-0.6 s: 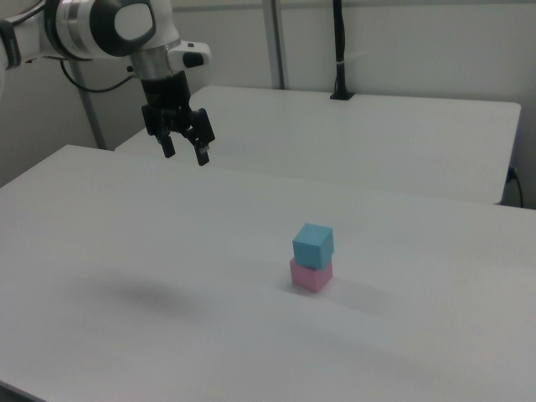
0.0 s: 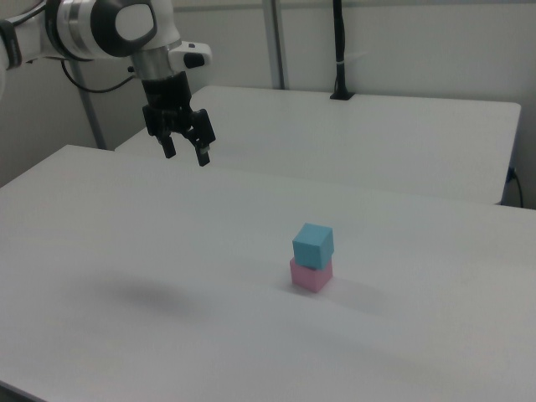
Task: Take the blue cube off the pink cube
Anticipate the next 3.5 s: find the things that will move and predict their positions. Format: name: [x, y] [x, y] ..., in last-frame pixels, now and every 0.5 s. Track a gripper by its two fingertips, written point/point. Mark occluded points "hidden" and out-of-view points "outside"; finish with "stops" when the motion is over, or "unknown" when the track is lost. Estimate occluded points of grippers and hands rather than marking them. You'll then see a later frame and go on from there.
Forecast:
blue cube: [313, 245] [314, 245] [314, 245] [314, 245] [314, 246] [310, 242] [272, 230] [227, 220]
gripper: [204, 164]/[174, 157] [228, 176]/[192, 171] [308, 228]/[271, 221] [322, 244]/[285, 238] [324, 245]/[287, 238] [327, 247]/[294, 241] [291, 224]/[269, 221] [223, 230]/[203, 228]

